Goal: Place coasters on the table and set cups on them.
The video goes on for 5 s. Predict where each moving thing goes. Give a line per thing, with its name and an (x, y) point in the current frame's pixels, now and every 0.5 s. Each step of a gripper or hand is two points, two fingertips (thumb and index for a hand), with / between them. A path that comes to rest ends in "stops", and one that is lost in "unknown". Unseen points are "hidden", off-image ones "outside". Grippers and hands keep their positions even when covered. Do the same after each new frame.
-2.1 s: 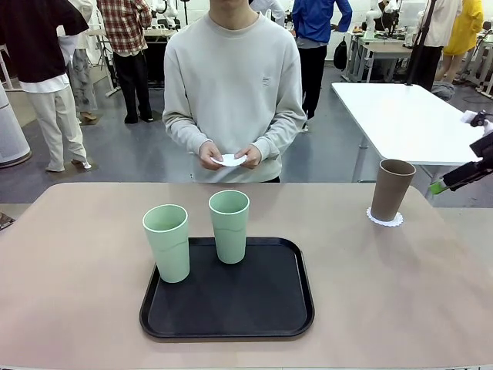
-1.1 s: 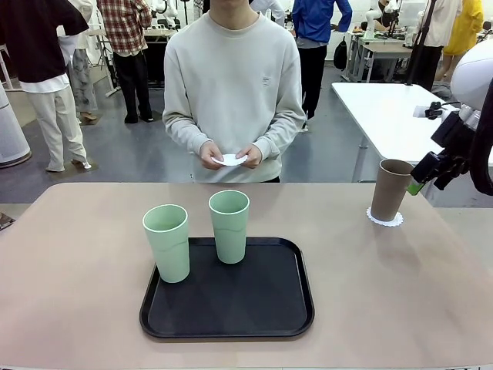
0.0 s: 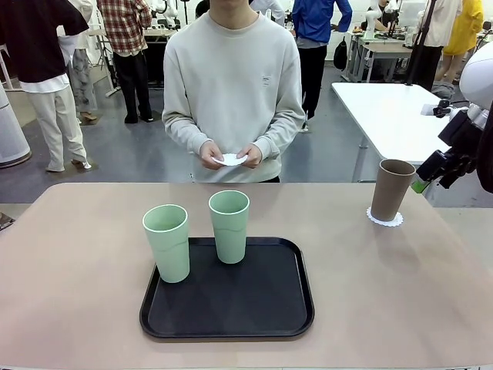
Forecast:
white paper coaster: (232, 160) (232, 160) (232, 160) (233, 160) (233, 160) (241, 160) (247, 181) (246, 199) (242, 206) (239, 211) (239, 211)
white paper coaster: (228, 160) (228, 160) (228, 160) (229, 160) (229, 159) (225, 157) (227, 147) (229, 144) (226, 149) (221, 153) (210, 156)
hand on the left: (223, 160)/(225, 164) (223, 160)/(225, 164) (223, 161)/(226, 165) (223, 161)/(226, 165) (222, 161)/(225, 165) (216, 158)/(221, 163) (219, 146)/(226, 151) (222, 143)/(228, 148) (220, 148)/(224, 153) (216, 153)/(218, 158) (206, 156)/(207, 162)
hand on the right: (237, 156)/(240, 163) (237, 157)/(240, 163) (238, 157)/(240, 163) (238, 157)/(240, 163) (240, 156)/(242, 162) (250, 157)/(249, 163) (254, 179)/(255, 184) (250, 181)/(251, 188) (244, 161)/(240, 172) (236, 147)/(229, 159) (216, 155)/(218, 161)
robot's right gripper: (443, 186)/(416, 190) (471, 199)/(451, 190) outside outside stops

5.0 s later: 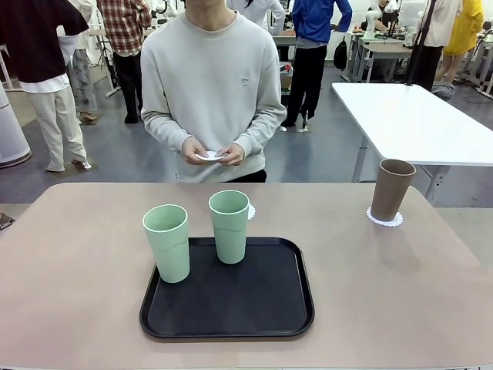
white paper coaster: (210, 156) (210, 156) (223, 156) (231, 155) stops
hand on the left: (206, 156)/(207, 162) (206, 156)/(207, 163) (219, 156)/(220, 161) (226, 155)/(227, 160) stops
hand on the right: (216, 155)/(218, 161) (216, 156)/(217, 162) (227, 155)/(230, 161) (236, 154)/(235, 160) stops
robot's right gripper: outside outside outside (490, 178)/outside (416, 119)/(426, 113) (346, 125)/(350, 131) (327, 164)/(335, 176) (327, 163)/(335, 175) (318, 158)/(324, 175) (298, 164)/(299, 188) (295, 181)/(303, 208)

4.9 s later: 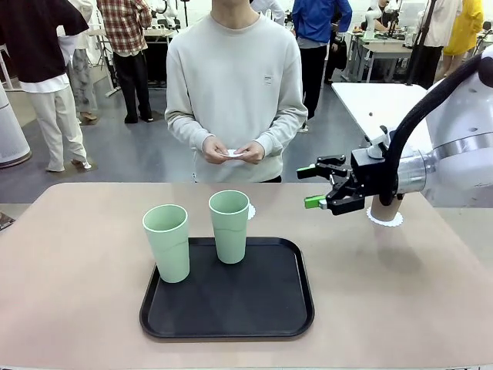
hand on the left: (227, 153)/(229, 159) (226, 154)/(227, 160) (225, 155)/(227, 160) (224, 156)/(227, 161) (223, 158)/(225, 162) (223, 158)/(226, 163) (223, 158)/(225, 163) (222, 159)/(225, 163) (220, 159)/(223, 164) stops
robot's right gripper: (297, 178)/(304, 204) (289, 193)/(297, 220) (290, 207)/(297, 232) (290, 209)/(297, 233) (290, 208)/(295, 231) (281, 208)/(284, 227) (266, 209)/(269, 229) (257, 221)/(260, 241) (255, 223)/(258, 243) (253, 220)/(255, 242) (251, 220)/(253, 242)

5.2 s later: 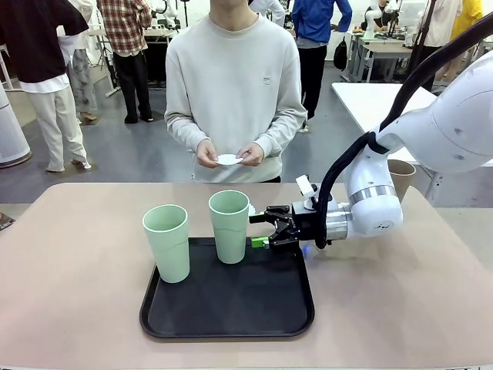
robot's right gripper: (249, 221)/(251, 242) (243, 222)/(245, 243) (237, 222)/(240, 242) (237, 221)/(239, 238) (237, 220)/(239, 238) (233, 223)/(236, 240) (228, 225)/(235, 244) (224, 224)/(229, 242) (219, 227)/(224, 245) (209, 233)/(214, 248) (208, 240)/(209, 241)

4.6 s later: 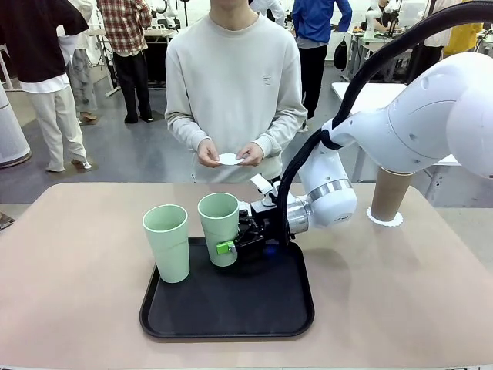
light green cup: (220, 229) (224, 222) (238, 190) (246, 165) (247, 162) (241, 161) (236, 160) (236, 163) (236, 176) (236, 182) (236, 185)
robot's right gripper: (208, 235)/(212, 247) (209, 235)/(212, 243) (230, 191)/(230, 206) (236, 172)/(235, 185) (239, 168)/(238, 180) (232, 163)/(231, 174) (229, 163)/(229, 175) (228, 165)/(229, 177) (228, 178)/(229, 192) (227, 189)/(228, 202) (228, 186)/(229, 199)

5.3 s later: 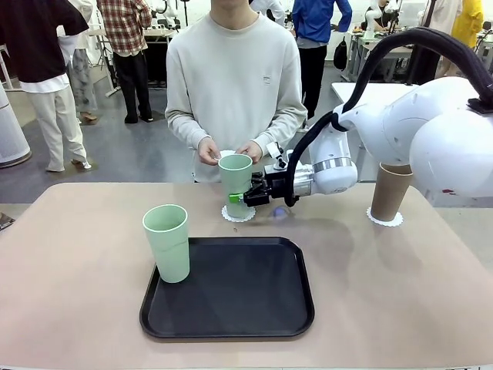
light green cup: (236, 185) (235, 185) (235, 187) (236, 187) (237, 187) (238, 187) (240, 188) (242, 188) (244, 189) stops
robot's right gripper: (228, 187)/(229, 199) (228, 187)/(228, 200) (228, 187)/(229, 201) (230, 189)/(231, 203) (236, 188)/(236, 201) (239, 187)/(240, 199) (242, 187)/(245, 199) (253, 186)/(256, 198) (255, 185)/(258, 197) (286, 174)/(282, 187) (320, 171)/(307, 184)

